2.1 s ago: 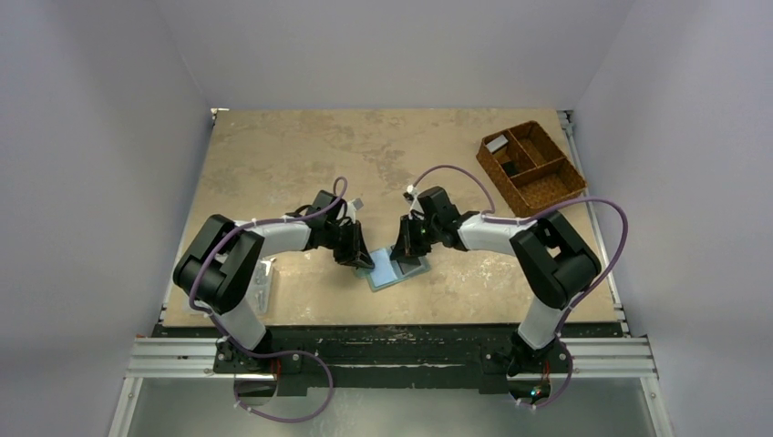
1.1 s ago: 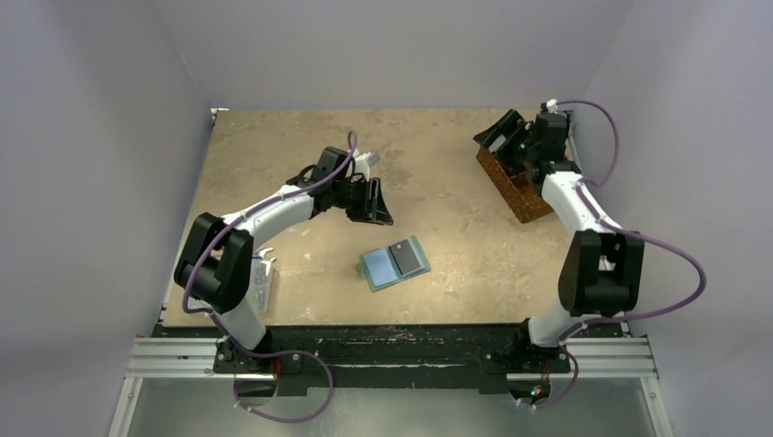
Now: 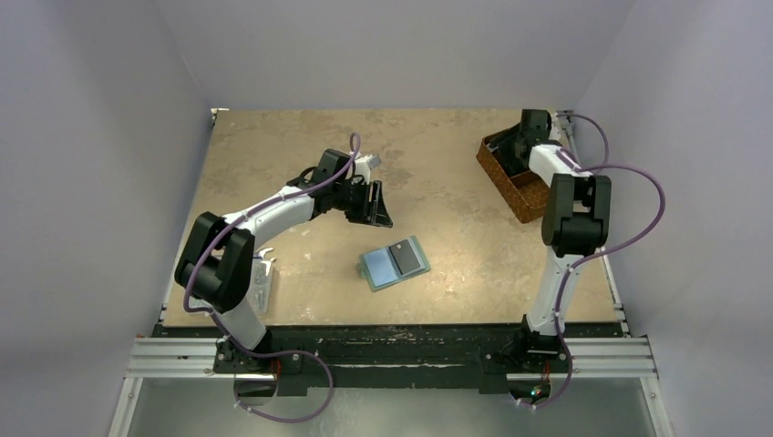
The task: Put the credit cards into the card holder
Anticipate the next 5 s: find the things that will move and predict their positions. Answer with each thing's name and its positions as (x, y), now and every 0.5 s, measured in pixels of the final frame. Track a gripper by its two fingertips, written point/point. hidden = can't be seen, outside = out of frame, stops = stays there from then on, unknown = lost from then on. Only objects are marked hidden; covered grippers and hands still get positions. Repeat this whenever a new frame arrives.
robot's right gripper: (493, 146)/(502, 162) (494, 139)/(502, 154) (494, 143)/(498, 154) (496, 142)/(499, 150) (497, 139)/(500, 146) (500, 137)/(503, 145) (497, 139)/(503, 153) (496, 139)/(500, 149) (499, 140)/(500, 144) (501, 138)/(502, 140) (508, 135)/(508, 136)

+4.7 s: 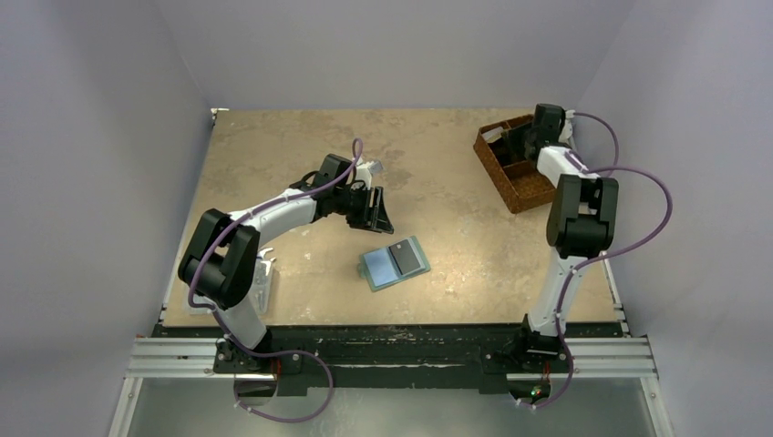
orange credit card: hidden (505, 142) (494, 144) (443, 187) (403, 244) (398, 250) (394, 256) (394, 260) stops
robot's left gripper: (381, 229)/(392, 230) (382, 229)/(393, 230) (381, 231)/(392, 231) (380, 234)/(389, 234) (375, 255)/(380, 254) (376, 261)/(378, 260) (374, 265)/(375, 265) (374, 266)/(375, 265) (375, 266)/(376, 265) (373, 266)/(374, 265) (367, 266)/(369, 266)
robot's right gripper: (504, 135)/(504, 136) (510, 141)/(510, 141) (510, 137)/(511, 137) (427, 190)/(427, 191) (407, 241)/(408, 241) (403, 245)/(403, 245) (399, 251)/(400, 251) (400, 255)/(400, 255) stops

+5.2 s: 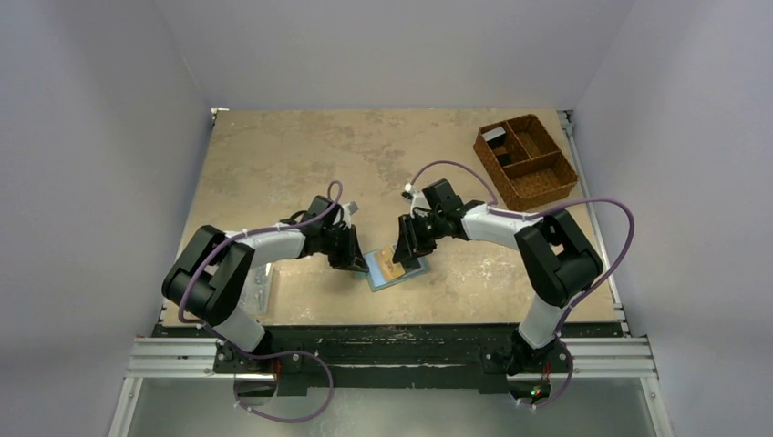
robot's right gripper: (394, 260)/(401, 259) (386, 267)/(392, 265) (385, 267)/(393, 265) (379, 266)/(387, 265) (379, 267)/(391, 264) (382, 266)/(384, 265) stops

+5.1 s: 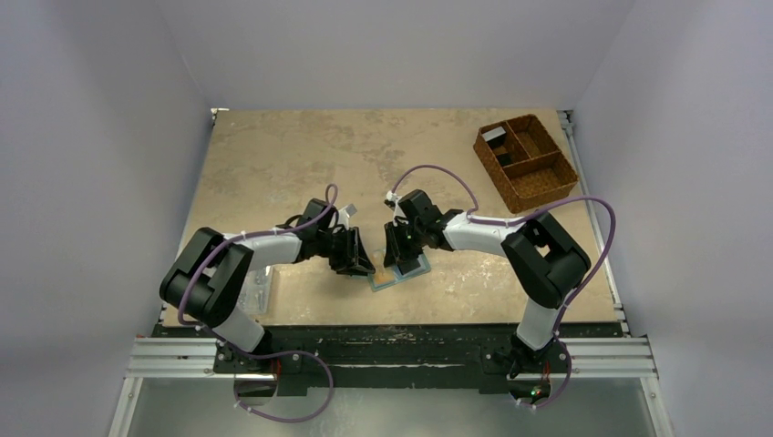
orange credit card: (382, 268) (382, 268) (382, 268) (388, 266) (405, 261) stops
robot's left gripper: (367, 272)/(374, 269) (369, 271)/(376, 268) (371, 270)/(376, 268) (379, 258)/(384, 256) (405, 254)/(413, 251) (378, 224)/(393, 224) (371, 231)/(387, 232) stops
robot's right gripper: (385, 265)/(388, 264) (385, 265)/(388, 264) (384, 265)/(388, 264) (401, 240)/(409, 240) (444, 211)/(453, 212) (454, 175)/(473, 183) (488, 114)/(505, 135) (491, 126)/(500, 145) (493, 131)/(501, 147) (494, 128)/(500, 141) (487, 131)/(493, 144)

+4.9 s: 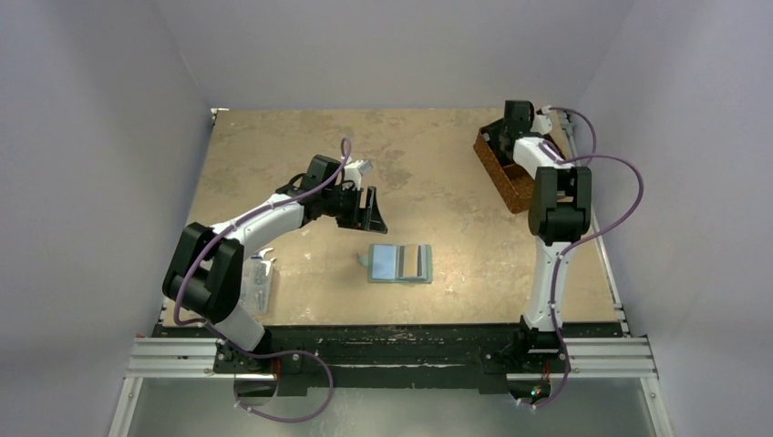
black credit card: hidden hidden hidden hidden (500, 129) (511, 127) (509, 129) (505, 133) (502, 138) (499, 144) (499, 147)
robot's right gripper: (489, 131)/(495, 144) (488, 133)/(492, 142) (493, 132)/(495, 137) (494, 133)/(494, 135) (503, 120)/(503, 121) (518, 127)/(518, 128) (511, 128)/(512, 129) (509, 130)/(509, 130) (508, 136)/(508, 136) (501, 141)/(503, 142) (497, 141)/(506, 146)

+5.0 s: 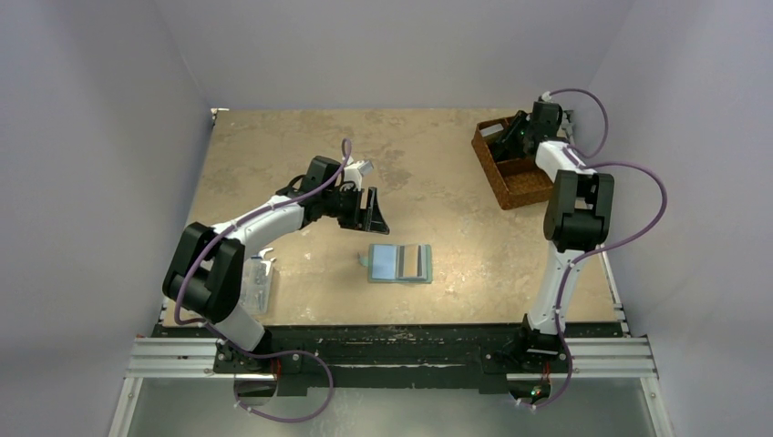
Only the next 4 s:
black credit card: (499, 147) hidden hidden hidden hidden (498, 139) (501, 141) (471, 168) (443, 182)
robot's left gripper: (372, 228)/(388, 230) (372, 231)/(388, 232) (373, 233)/(388, 234) (373, 233)/(388, 234) (373, 233)/(388, 234) (373, 233)/(388, 234) (373, 233)/(389, 234) (383, 232)/(397, 231) (403, 206)/(408, 200)
robot's right gripper: (497, 140)/(506, 147) (488, 133)/(499, 146) (492, 128)/(508, 145) (494, 141)/(511, 158) (492, 149)/(499, 158) (497, 147)/(498, 148) (510, 132)/(511, 133) (464, 157)/(464, 157) (425, 190)/(425, 190)

